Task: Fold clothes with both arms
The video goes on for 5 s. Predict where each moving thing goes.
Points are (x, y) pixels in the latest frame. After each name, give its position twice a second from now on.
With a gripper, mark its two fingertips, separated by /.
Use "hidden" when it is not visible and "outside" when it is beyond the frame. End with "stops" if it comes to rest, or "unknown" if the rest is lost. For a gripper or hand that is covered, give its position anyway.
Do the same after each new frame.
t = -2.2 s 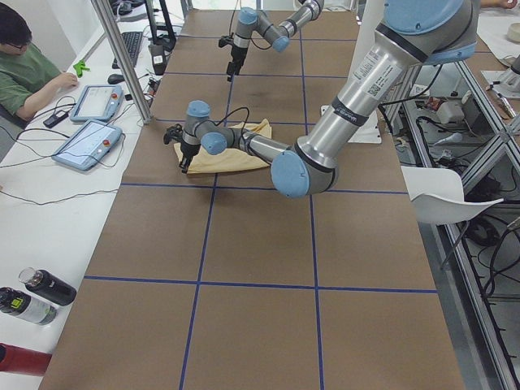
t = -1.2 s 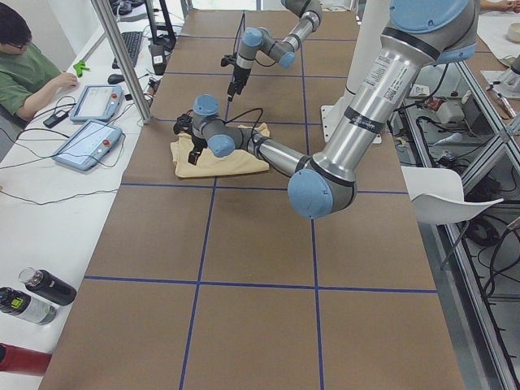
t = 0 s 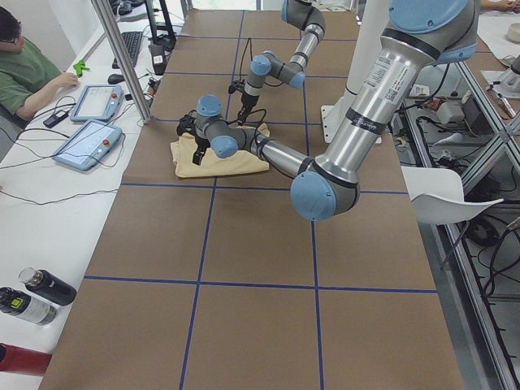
pale yellow garment: (221, 152) (221, 152) (221, 152) (221, 152) (221, 152) (221, 152) (230, 143) (239, 135) (244, 132) stops
robot's right gripper: (240, 125)/(243, 122) (240, 126)/(242, 123) (240, 126)/(242, 123) (240, 127)/(243, 124) (241, 128)/(243, 125) (242, 127)/(242, 127) (246, 121)/(246, 121) (263, 105)/(263, 105) (262, 106)/(265, 102) (251, 118)/(257, 110) (255, 120)/(256, 117)

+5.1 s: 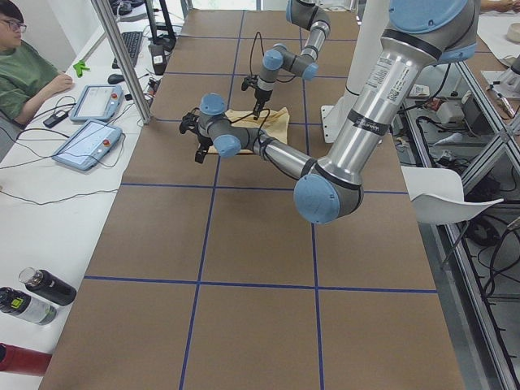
robot's left gripper: (201, 162)/(210, 146) (201, 162)/(210, 146) (201, 162)/(210, 146) (203, 159)/(212, 143) (241, 146)/(246, 129) (275, 145)/(276, 128) (282, 147)/(282, 139) (284, 151)/(283, 143) stops
robot's right gripper: (255, 120)/(257, 117) (257, 117)/(257, 117) (256, 107)/(256, 107) (251, 106)/(253, 99) (250, 103)/(255, 96) (254, 99)/(259, 93) stops

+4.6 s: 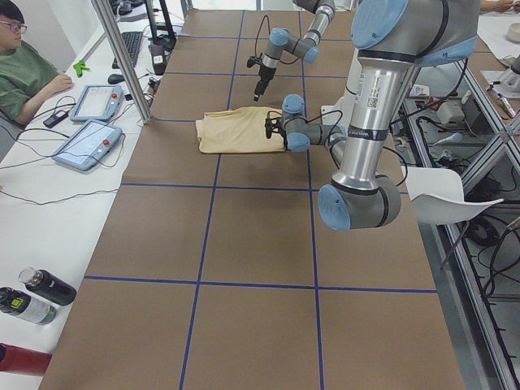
pale yellow garment: (244, 132) (244, 132) (244, 132) (244, 131) (244, 131) (244, 131) (245, 130) (246, 129) (250, 128) (258, 128) (265, 128)
robot's left gripper: (285, 149)/(285, 144) (286, 149)/(285, 145) (286, 147)/(286, 146) (286, 146)/(286, 145) (286, 145)/(286, 145) (286, 145)/(286, 144) (286, 145)/(286, 144) (286, 143)/(286, 143) (297, 127)/(297, 126) (317, 108)/(317, 108) (303, 111)/(303, 110)
robot's right gripper: (256, 101)/(261, 95) (257, 102)/(262, 96) (259, 105)/(268, 99) (268, 110)/(280, 105) (277, 115)/(289, 110) (278, 121)/(290, 116) (282, 121)/(286, 120) (284, 118)/(285, 118) (297, 103)/(297, 103) (306, 86)/(307, 86) (288, 92)/(288, 92)

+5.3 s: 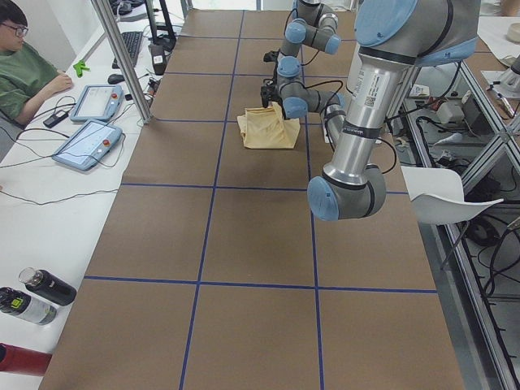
robot's left gripper: (286, 117)/(286, 117) (257, 127)/(257, 126) (245, 133)/(245, 133) (239, 139)/(239, 132) (226, 141)/(232, 126) (214, 153)/(224, 138) (201, 194)/(218, 179) (206, 229)/(224, 212) (211, 255)/(226, 234) (227, 283)/(239, 255) (244, 296)/(251, 266)
robot's right gripper: (274, 99)/(274, 99) (257, 105)/(258, 105) (250, 103)/(250, 103) (236, 105)/(240, 104) (228, 105)/(241, 100) (232, 93)/(241, 86) (238, 55)/(243, 48) (248, 25)/(248, 18) (265, 9)/(264, 1) (273, 8)/(272, 1) (275, 8)/(274, 1)

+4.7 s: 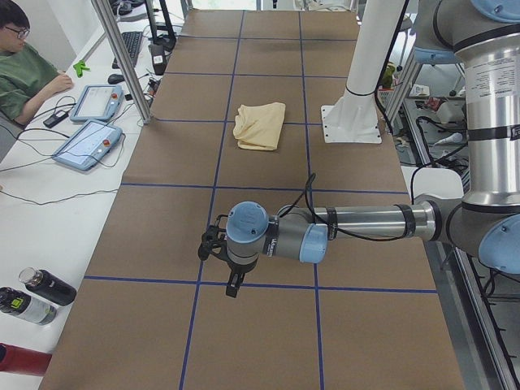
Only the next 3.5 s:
robot's left gripper: (236, 291)/(246, 263) (250, 290)/(256, 261) (254, 274)/(261, 245) (251, 265)/(259, 237) (252, 269)/(260, 240) stops

